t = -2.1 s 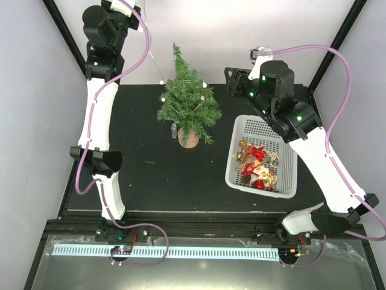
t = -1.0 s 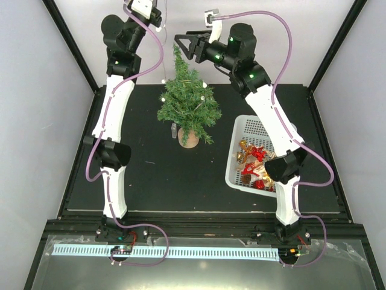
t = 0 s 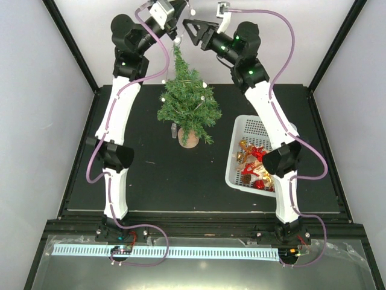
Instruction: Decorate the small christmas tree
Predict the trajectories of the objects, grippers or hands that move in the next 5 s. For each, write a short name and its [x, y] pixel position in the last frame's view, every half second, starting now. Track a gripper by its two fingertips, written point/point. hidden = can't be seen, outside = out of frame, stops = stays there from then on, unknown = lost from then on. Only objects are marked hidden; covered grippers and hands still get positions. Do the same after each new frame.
white bulb string lights: [182, 85] [185, 82] [186, 82] [186, 82] [187, 83] [186, 86] [184, 90] [184, 94] [184, 98] [184, 101] [184, 104]
robot's left gripper: outside outside [187, 8]/[187, 8] [180, 16]/[180, 16] [178, 31]/[178, 31] [169, 51]/[169, 51] [161, 68]/[161, 68] [159, 75]/[159, 75] [157, 84]/[157, 84] [158, 95]/[158, 95] [163, 112]/[163, 112]
robot's right gripper: [185, 22]/[194, 22] [190, 19]/[198, 22] [194, 15]/[202, 20] [201, 18]/[210, 23] [206, 26]/[216, 30] [209, 31]/[217, 33] [198, 47]/[205, 48] [194, 64]/[202, 64] [188, 78]/[195, 78] [191, 87]/[200, 86] [204, 82]/[216, 81]

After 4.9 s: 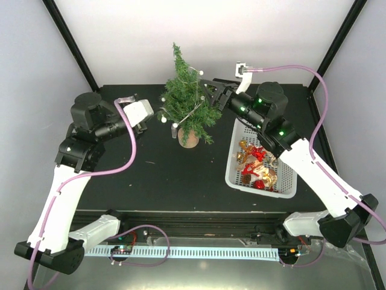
robot's left gripper: [161, 108]/[161, 108] [164, 112]/[164, 112] [156, 102]/[156, 102] [154, 94]/[155, 96] [157, 97]/[157, 98] [157, 102]/[161, 107] [150, 102]/[162, 117] [136, 90]/[153, 103] [123, 82]/[142, 95] [106, 66]/[130, 84] [124, 107]/[141, 120]
robot's right gripper: [201, 82]/[213, 81] [206, 88]/[219, 87] [207, 90]/[220, 90] [207, 90]/[220, 90] [206, 90]/[219, 91] [205, 90]/[217, 91] [205, 88]/[218, 89] [211, 83]/[224, 82] [224, 85]/[238, 85] [241, 100]/[266, 102] [253, 137]/[266, 138]

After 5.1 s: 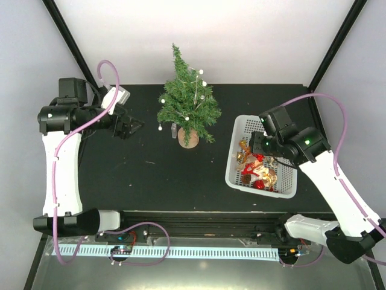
tan burlap bow: [249, 165] [249, 165] [249, 165] [249, 165] [249, 165] [249, 165] [249, 165] [252, 162] [255, 160] stops
robot's left gripper: [127, 112]/[144, 125] [129, 115]/[145, 129] [153, 108]/[166, 121] [164, 99]/[176, 114] [165, 99]/[177, 113] [166, 101]/[178, 115] [168, 102]/[180, 117] [168, 102]/[180, 117] [170, 103]/[181, 118] stops
robot's right gripper: [250, 143]/[265, 145] [248, 151]/[257, 154] [239, 149]/[250, 153] [243, 150]/[254, 153] [250, 167]/[259, 170] [255, 170]/[267, 176] [259, 172]/[272, 177] [266, 172]/[268, 173] [269, 166]/[271, 167] [262, 164]/[267, 166] [256, 152]/[260, 154]

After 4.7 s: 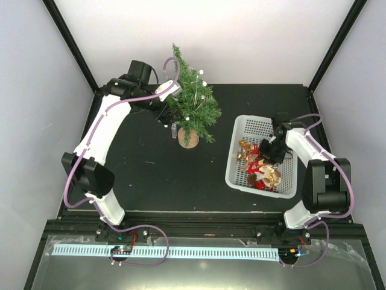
tan burlap bow: [255, 159] [254, 158] [253, 156] [247, 153] [231, 141] [217, 127] [213, 128] [213, 128] [206, 116] [194, 114] [189, 113]
robot's left gripper: [171, 103]/[182, 118] [172, 104]/[183, 119] [166, 107]/[178, 123] [160, 107]/[173, 124] [173, 105]/[181, 124] [197, 132]/[196, 140] [204, 132]/[202, 140] [208, 139]/[208, 140] [201, 126]/[201, 126] [186, 122]/[186, 122] [178, 113]/[178, 113]
robot's right gripper: [259, 159]/[263, 162] [255, 153]/[259, 156] [259, 148]/[259, 148] [253, 148]/[253, 148] [242, 123]/[242, 123] [227, 111]/[227, 111] [221, 112]/[221, 112] [222, 112]/[222, 112] [221, 110]/[226, 114] [233, 114]/[242, 119] [237, 120]/[245, 127]

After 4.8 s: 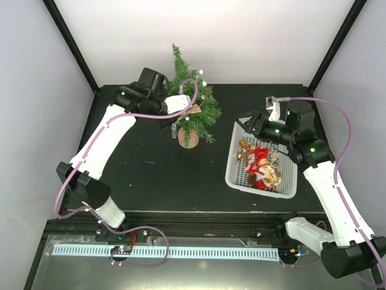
tan burlap bow: [188, 112] [190, 115] [192, 117] [195, 117] [197, 114] [195, 115] [193, 113] [185, 118] stops
robot's left gripper: [178, 116]/[178, 116] [177, 113]/[177, 113] [180, 123]/[180, 123] [184, 120]/[184, 120] [186, 116]/[186, 116] [183, 117]/[183, 118] [182, 113]/[183, 125] [177, 106]/[181, 124] [172, 113]/[176, 131] [157, 116]/[164, 132] [175, 123]/[178, 138]
robot's right gripper: [236, 118]/[244, 124] [239, 122]/[247, 129] [240, 123]/[247, 130] [241, 123]/[248, 131] [242, 124]/[249, 131] [241, 125]/[248, 132] [241, 126]/[248, 134] [241, 125]/[247, 133] [243, 124]/[249, 132] [258, 125]/[264, 129] [263, 147]/[268, 150]

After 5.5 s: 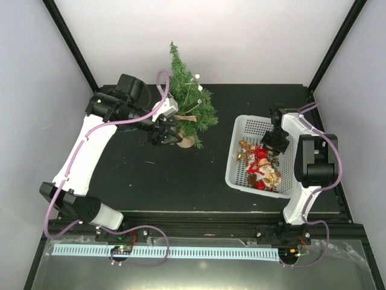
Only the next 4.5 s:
robot's left gripper: [179, 125]/[182, 140] [179, 126]/[182, 141] [180, 127]/[182, 141] [180, 127]/[182, 141] [184, 127]/[186, 141] [189, 128]/[192, 142] stops
robot's right gripper: [267, 153]/[272, 155] [266, 149]/[271, 152] [264, 150]/[267, 151] [266, 152]/[266, 152] [273, 139]/[273, 139] [270, 141]/[276, 144] [263, 138]/[269, 141] [264, 138]/[269, 140] [268, 138]/[273, 141] [268, 157]/[274, 160]

